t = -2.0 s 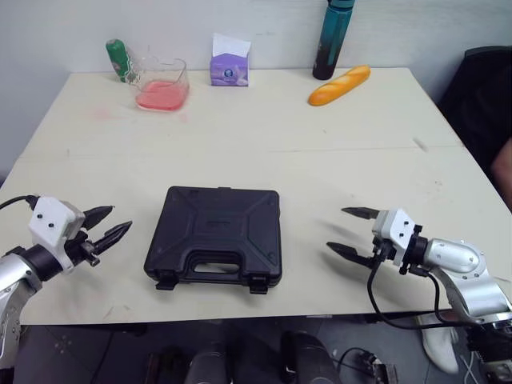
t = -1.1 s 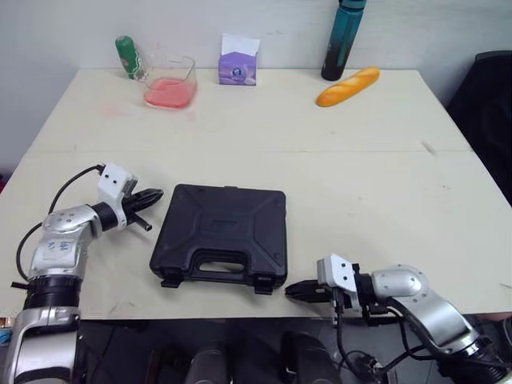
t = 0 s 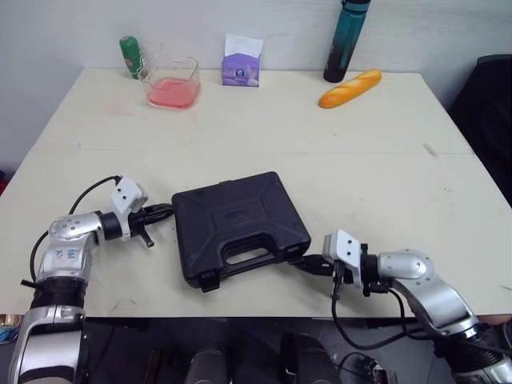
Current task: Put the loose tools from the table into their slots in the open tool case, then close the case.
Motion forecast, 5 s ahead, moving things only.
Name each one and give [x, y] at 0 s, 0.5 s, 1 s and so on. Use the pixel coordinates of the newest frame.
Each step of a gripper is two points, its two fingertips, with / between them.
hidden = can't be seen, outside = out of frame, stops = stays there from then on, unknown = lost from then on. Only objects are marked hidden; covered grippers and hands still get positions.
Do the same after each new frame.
left gripper: [174, 206]/[174, 210] [178, 195]/[179, 199] [182, 196]/[184, 200] [180, 208]/[181, 212] [168, 211]/[170, 215] [268, 186]/[269, 191] [301, 193]/[302, 197] [312, 206]/[312, 210] [299, 199]/[299, 203] [294, 198]/[294, 202] [292, 200]/[292, 204]
right gripper: [288, 258]/[289, 262] [297, 254]/[296, 258] [301, 244]/[300, 248] [301, 231]/[300, 235] [304, 229]/[302, 233] [326, 227]/[323, 231] [317, 225]/[314, 229] [310, 222]/[309, 226] [310, 216]/[308, 220] stops

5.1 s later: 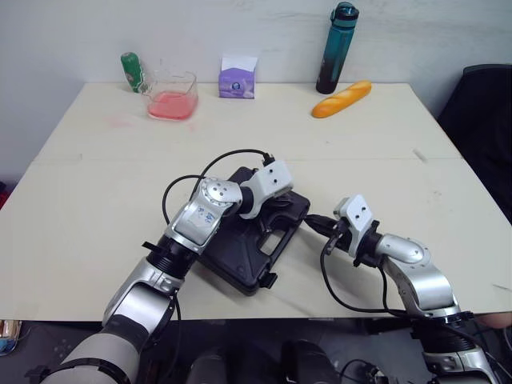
left gripper: [292, 200]/[292, 204] [291, 210]/[290, 214] [279, 253]/[278, 257] [269, 255]/[268, 259] [264, 257]/[263, 261] [259, 258]/[258, 262] [255, 259]/[254, 263] [252, 259]/[251, 263] [243, 258]/[243, 262] stops
right gripper: [306, 215]/[304, 219] [312, 223]/[311, 227] [306, 260]/[305, 265] [290, 278]/[290, 284] [281, 277]/[281, 283] [271, 276]/[271, 282] [263, 272]/[263, 278] [264, 266]/[264, 272] [275, 285]/[275, 292] [259, 284]/[259, 289] [256, 280]/[256, 286]

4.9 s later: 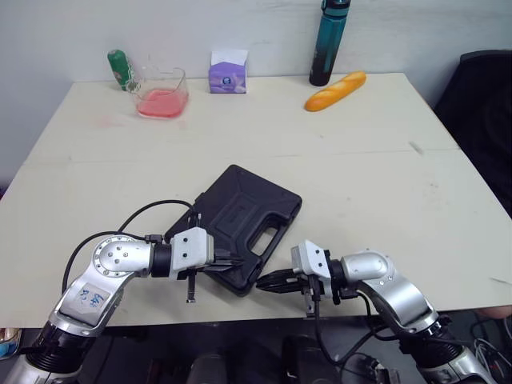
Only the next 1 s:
left gripper: [244, 259]/[243, 263] [244, 259]/[243, 263] [164, 253]/[175, 279]
right gripper: [256, 281]/[256, 286] [254, 279]/[254, 285] [323, 230]/[323, 256]

